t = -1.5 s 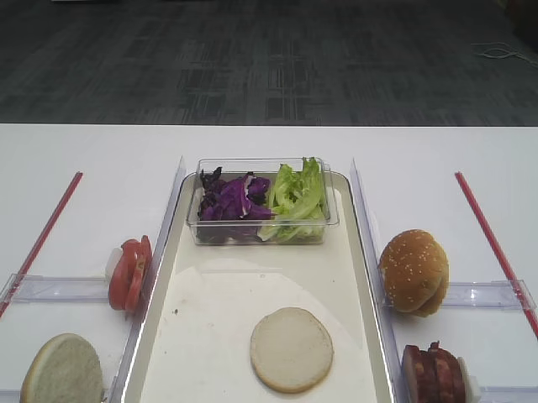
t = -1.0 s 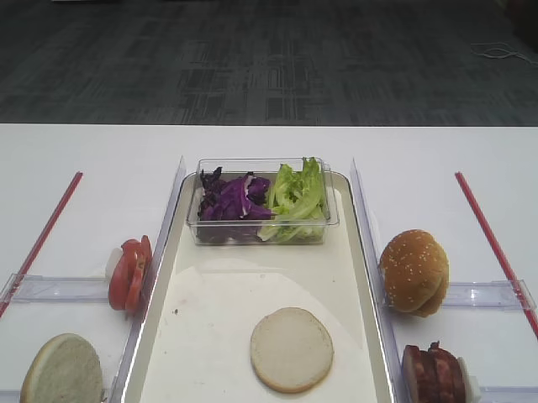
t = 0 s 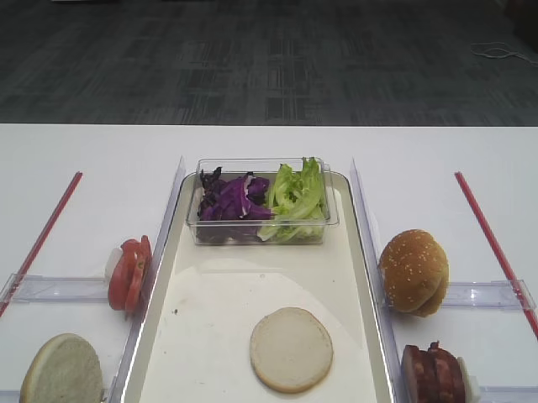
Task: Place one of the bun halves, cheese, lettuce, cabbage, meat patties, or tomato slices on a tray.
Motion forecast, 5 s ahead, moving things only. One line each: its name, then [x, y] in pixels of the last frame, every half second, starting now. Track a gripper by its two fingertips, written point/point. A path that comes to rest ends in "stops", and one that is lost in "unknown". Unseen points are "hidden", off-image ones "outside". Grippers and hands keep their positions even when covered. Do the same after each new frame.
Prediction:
robot's left gripper: outside outside outside outside outside outside outside outside outside outside outside/[2, 227]

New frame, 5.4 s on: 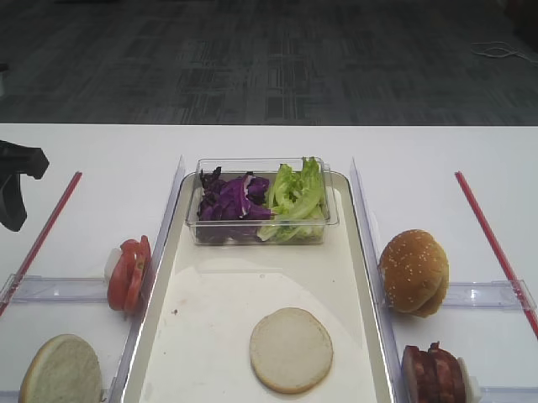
robot's left gripper: outside/[15, 222] outside/[28, 224] outside/[30, 225] [41, 233]/[74, 234] [92, 238]/[126, 240] [125, 236]/[159, 236] [136, 247]/[167, 246] [135, 242]/[166, 241] [137, 258]/[167, 258] [140, 256]/[169, 255] [138, 265]/[168, 265]

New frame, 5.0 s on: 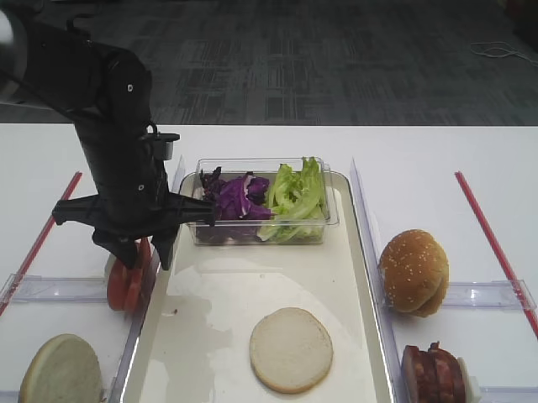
red tomato slice: [138, 274] [137, 274] [135, 275] [135, 275] [134, 275] [134, 275] [132, 269] [129, 264] [125, 259] [122, 255] [143, 273]
robot's left gripper: [138, 265]/[167, 265] [133, 266]/[153, 266] [134, 268]/[145, 269] [136, 268]/[142, 268] [137, 268]/[141, 268] [137, 268]/[141, 268] [136, 263]/[141, 263] [135, 245]/[140, 245] [131, 231]/[136, 231] [121, 240]/[126, 240] [141, 263]/[146, 263]

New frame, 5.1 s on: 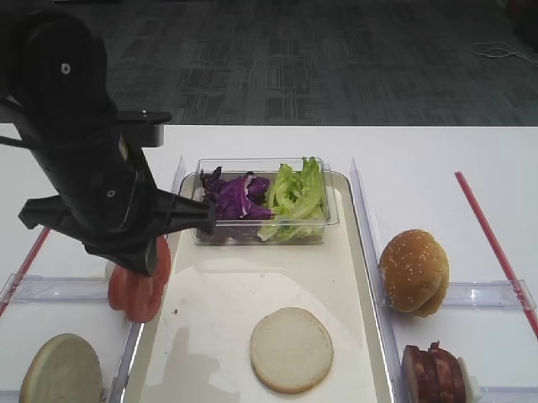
red tomato slice: [147, 277] [181, 317] [206, 327] [243, 314] [273, 296] [288, 318] [292, 335] [290, 340] [290, 340] [289, 341] [286, 344]
robot's left gripper: [145, 269]/[150, 269] [177, 307]/[181, 307] [198, 324]/[203, 324] [238, 306]/[242, 305] [272, 294]/[275, 293] [285, 316]/[288, 314] [285, 330]/[288, 328] [284, 336]/[287, 334] [283, 336]/[286, 334] [280, 338]/[290, 332] [274, 344]/[301, 327]

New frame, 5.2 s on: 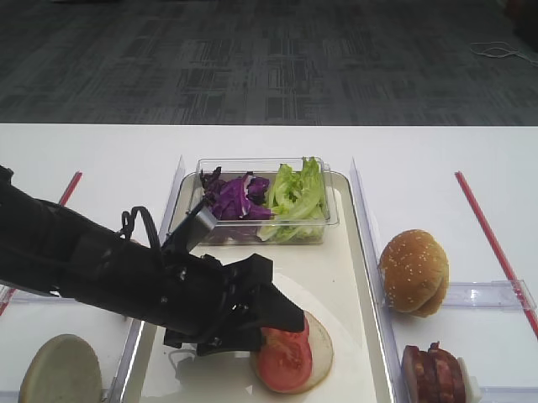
robot's left gripper: [274, 344]/[301, 327] [270, 337]/[296, 318] [260, 331]/[283, 311] [249, 333]/[270, 313] [251, 315]/[273, 297] [256, 278]/[279, 262] [242, 262]/[268, 249] [220, 251]/[245, 243] [184, 268]/[210, 264] [149, 272]/[176, 271] [119, 269]/[147, 272]

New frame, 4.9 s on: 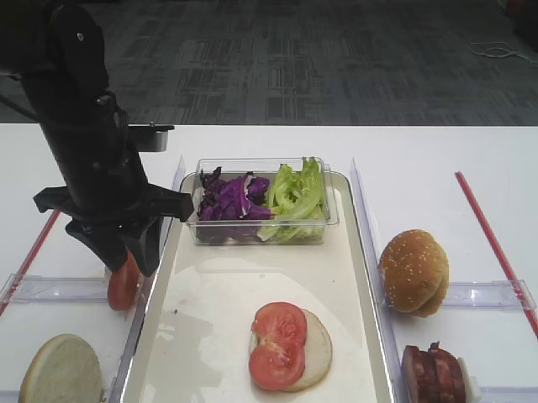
robot's left gripper: [124, 270]/[152, 272] [112, 267]/[139, 270] [63, 250]/[91, 250] [11, 243]/[40, 244] outside/[18, 241] outside/[10, 222] outside outside outside outside outside

